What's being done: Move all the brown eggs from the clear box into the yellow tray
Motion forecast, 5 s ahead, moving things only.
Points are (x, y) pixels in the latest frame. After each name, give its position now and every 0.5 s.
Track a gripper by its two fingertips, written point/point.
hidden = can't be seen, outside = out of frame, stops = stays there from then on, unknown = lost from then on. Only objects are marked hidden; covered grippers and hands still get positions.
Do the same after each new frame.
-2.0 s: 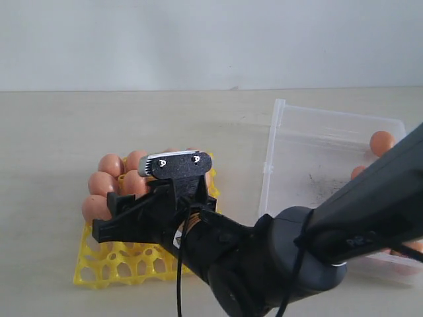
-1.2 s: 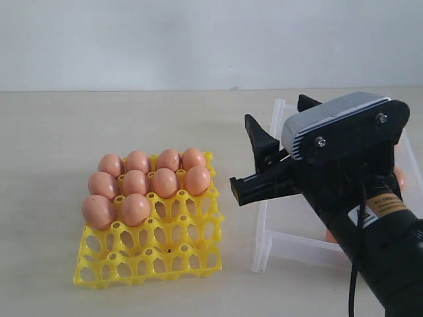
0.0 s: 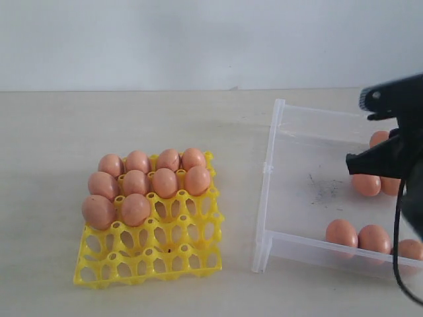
robot's right gripper: (411, 128)/outside (396, 59)/(410, 55) (397, 96)/(397, 96) (384, 168)/(416, 164) (344, 183)/(378, 178) (347, 142)/(377, 136) (342, 179)/(370, 173) (346, 166)/(386, 157) (350, 163)/(382, 156) (350, 167)/(387, 159) (344, 170)/(380, 163)

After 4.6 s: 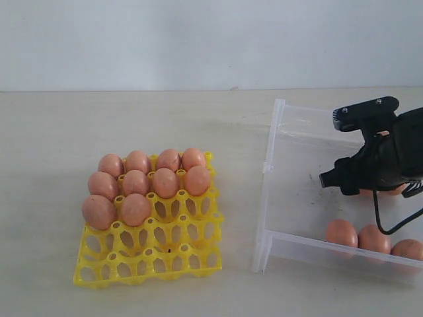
brown egg: (366, 181) (366, 181) (366, 181) (340, 131) (304, 129) (262, 136) (199, 156) (161, 175) (175, 187) (171, 188) hidden
robot's right gripper: (348, 177)/(384, 169) (343, 177)/(379, 169) (348, 175)/(372, 170) (329, 121)/(354, 117) (292, 128)/(313, 123) (248, 132)/(269, 118) (173, 146)/(192, 140) (150, 171)/(171, 171) (165, 184)/(187, 186) (158, 181)/(181, 182) (153, 178)/(177, 179)

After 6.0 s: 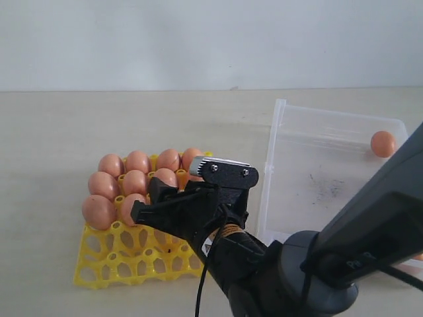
brown egg: hidden hidden (391, 180) (391, 180) (391, 180) (391, 180) (391, 180) (392, 179) (393, 178) (385, 173) (371, 165)
clear plastic box: (344, 192) (344, 192) (344, 192) (344, 192) (344, 192) (344, 192) (344, 192) (346, 192) (348, 192) (350, 192) (352, 192)
robot's right gripper: (156, 183)/(186, 186) (159, 166)/(196, 164) (273, 150)/(312, 126) (361, 121)/(410, 115) (358, 124)/(401, 115) (332, 157)/(369, 150) (384, 144)/(413, 139) (364, 152)/(405, 156) (381, 172)/(422, 178) (380, 176)/(414, 181) (373, 161)/(412, 173)

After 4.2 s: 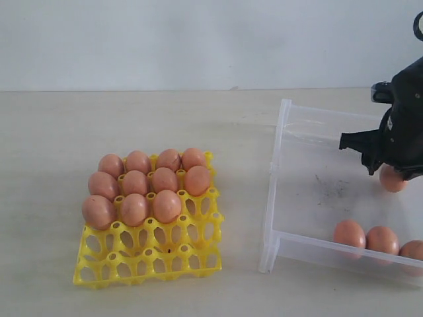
brown egg: (393, 178) (380, 169) (366, 161) (352, 153) (328, 114) (234, 141) (179, 164) (186, 172) (192, 180) (195, 185) (194, 189)
robot's right gripper: (377, 170)/(410, 174) (372, 172)/(413, 178) (372, 153)/(409, 167) (343, 144)/(365, 148) (319, 107)/(340, 104) (217, 139)/(235, 130) (167, 175)/(189, 166) (183, 180)/(205, 177) (185, 181)/(208, 178) (183, 179)/(206, 177) (184, 183)/(207, 181)

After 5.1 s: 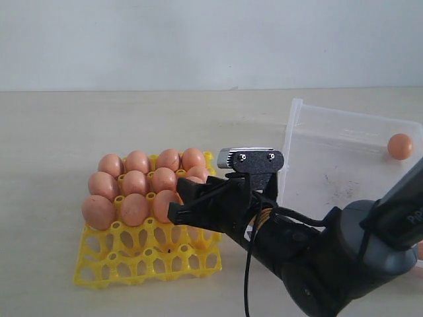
brown egg: (194, 190) (196, 202) stops
brown egg: (401, 147) (401, 147) (401, 147) (401, 147) (401, 147) (401, 147) (401, 147) (401, 147) (401, 147) (403, 147) (414, 151)
clear plastic box: (356, 192) (356, 192) (357, 192) (357, 192) (357, 192) (357, 192) (357, 192) (357, 192) (357, 192) (358, 192) (366, 190)
robot's right gripper: (185, 183)/(207, 182) (184, 180)/(212, 178) (213, 145)/(245, 135) (352, 123)/(397, 113) (395, 109)/outside (407, 81)/outside (369, 19)/(369, 19) (350, 86)/(366, 85) (391, 131)/(409, 132) (380, 144)/(409, 147) (406, 145)/outside

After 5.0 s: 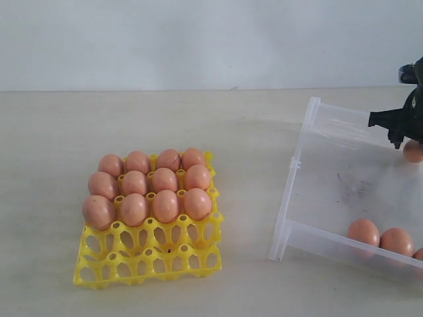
brown egg: (414, 151) (405, 149) (378, 126) (305, 99) (220, 123) (135, 164) (88, 201) (81, 227) (84, 232) (88, 233) (90, 234)
robot's right gripper: (406, 145)/outside (394, 148)/(421, 154) (357, 125)/(377, 129) (316, 99)/(335, 96) (178, 128)/(196, 113) (104, 168)/(126, 149) (40, 224)/(65, 200) (53, 235)/(80, 219) (60, 230)/(88, 217) (69, 233)/(97, 222) (59, 207)/(96, 194)

